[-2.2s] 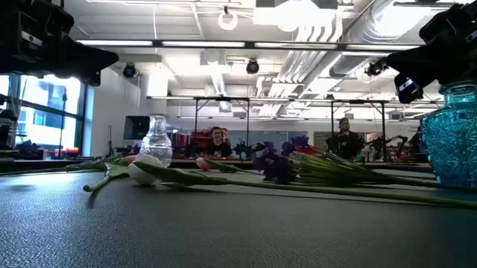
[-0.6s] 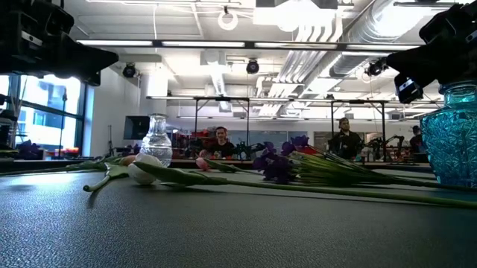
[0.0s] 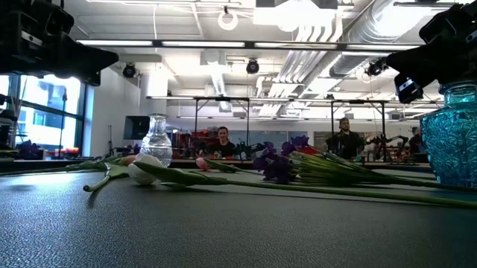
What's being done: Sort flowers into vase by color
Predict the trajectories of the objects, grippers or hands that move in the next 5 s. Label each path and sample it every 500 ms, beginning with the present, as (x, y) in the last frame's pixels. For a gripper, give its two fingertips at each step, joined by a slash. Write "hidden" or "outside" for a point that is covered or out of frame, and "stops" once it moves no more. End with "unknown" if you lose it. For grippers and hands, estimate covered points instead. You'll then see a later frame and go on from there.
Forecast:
left gripper: (118, 57)/(99, 85) (118, 57)/(99, 85) (118, 57)/(99, 85) (118, 57)/(99, 85) (119, 58)/(98, 87) (121, 59)/(97, 91) (122, 60)/(95, 95) (122, 60)/(95, 96) stops
right gripper: (386, 60)/(402, 103) (386, 60)/(402, 103) (386, 60)/(402, 103) (386, 60)/(402, 103) (379, 66)/(404, 102) (368, 76)/(408, 101) (357, 86)/(411, 100) (349, 118)/(387, 126) (341, 150)/(363, 153) (342, 163)/(358, 164) (346, 169)/(357, 170)

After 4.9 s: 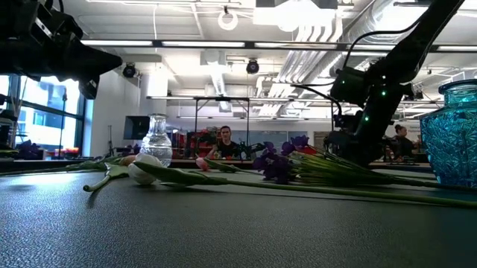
blue tulip: (358, 170) (354, 165) (337, 124) (340, 63) (389, 36) (430, 13) (442, 11) (454, 9) (451, 11) (441, 12) (428, 12)
right gripper: (344, 169)/(358, 170) (345, 164)/(350, 165) (327, 121)/(331, 123) (311, 69)/(314, 71) outside outside outside outside outside outside outside

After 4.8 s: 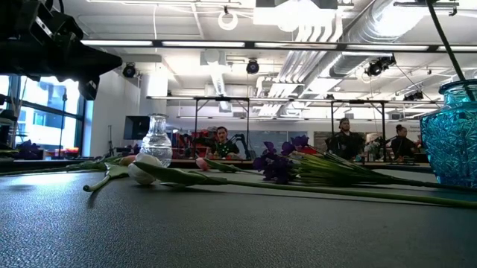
blue tulip: (432, 12) (422, 13) (414, 25) (411, 36) (414, 45) stops
left gripper: (122, 60)/(94, 100) (122, 60)/(94, 100) (122, 60)/(94, 100) (122, 60)/(94, 100) (122, 60)/(94, 100) (122, 60)/(94, 100) (122, 60)/(94, 100) (123, 61)/(94, 99) (125, 63)/(93, 99) (127, 66)/(89, 98) (126, 81)/(70, 93)
right gripper: outside outside outside outside outside outside outside outside outside (297, 51)/(301, 59) (297, 87)/(300, 93)

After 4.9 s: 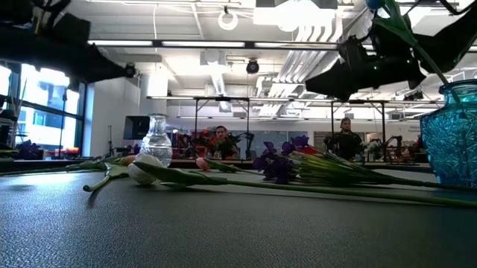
purple flower sprig: (83, 166) (83, 166) (84, 166) (86, 166) (88, 166) (112, 112) (139, 49) (153, 15) (159, 25) (166, 35) (171, 53)
left gripper: (131, 73)/(78, 92) (107, 115)/(38, 101) (94, 140)/(34, 119) (89, 154)/(54, 143) (84, 168)/(74, 166) (106, 121)/(101, 122) (132, 62)/(129, 65) (150, 34)/(149, 38) (156, 49)/(155, 53) (163, 64)/(161, 67) (167, 77)/(165, 80)
right gripper: (305, 83)/(308, 90) (264, 100)/(267, 105) (243, 107)/(245, 112) (235, 109)/(237, 113) (226, 111)/(228, 114) (222, 109)/(224, 113) (218, 106)/(220, 109) (212, 96)/(215, 100) stops

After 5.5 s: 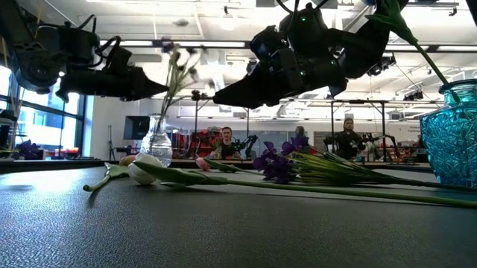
blue tulip: (414, 45) (414, 45) (414, 45) (414, 45) (414, 44) (413, 43) (413, 43) (413, 43) (413, 43) (423, 39) (440, 32)
pink tulip: (227, 167) (227, 167) (227, 167) (227, 167) (227, 167) (227, 167) (227, 167) (255, 121) (290, 64) (333, 34) (381, 22)
left gripper: (169, 88)/(165, 90) (159, 92)/(156, 94) (150, 97)/(146, 98) (149, 84)/(146, 86) (156, 98)/(153, 100) (161, 105)/(157, 107) (162, 106)/(158, 107) (163, 105)/(159, 106) (164, 103)/(160, 105) (167, 100)/(163, 102) (170, 97)/(167, 99)
right gripper: (212, 98)/(215, 102) (213, 99)/(215, 103) (213, 100)/(215, 104) (219, 112)/(221, 117) (226, 130)/(229, 133) (225, 162)/(232, 164) (231, 172)/(236, 172) (259, 125)/(262, 126) (291, 66)/(294, 68) (329, 40)/(333, 43) (371, 36)/(375, 39)

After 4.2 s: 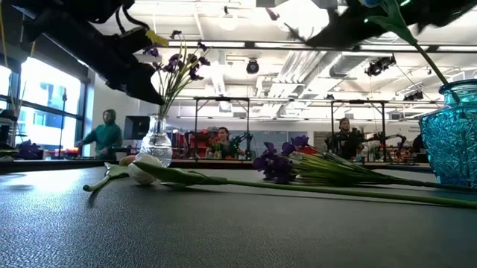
blue tulip: (413, 43) (430, 36) (446, 30) (458, 28) (460, 28) (458, 29) (456, 29) stops
pink tulip: (304, 41) (352, 29) (400, 17) (426, 15) (417, 26) (403, 36) (393, 45) (385, 50) (384, 48) (387, 43) (397, 37)
left gripper: (165, 103)/(161, 104) (168, 99)/(165, 101) (172, 95)/(168, 97) stops
right gripper: (304, 42)/(307, 45) (346, 39)/(350, 41) (387, 35)/(392, 38) (407, 35)/(413, 38) (407, 50)/(413, 52) (399, 51)/(413, 61) (387, 39)/(414, 63) (381, 34)/(416, 62) (380, 51)/(422, 65) (373, 58)/(420, 64) (380, 45)/(432, 55)

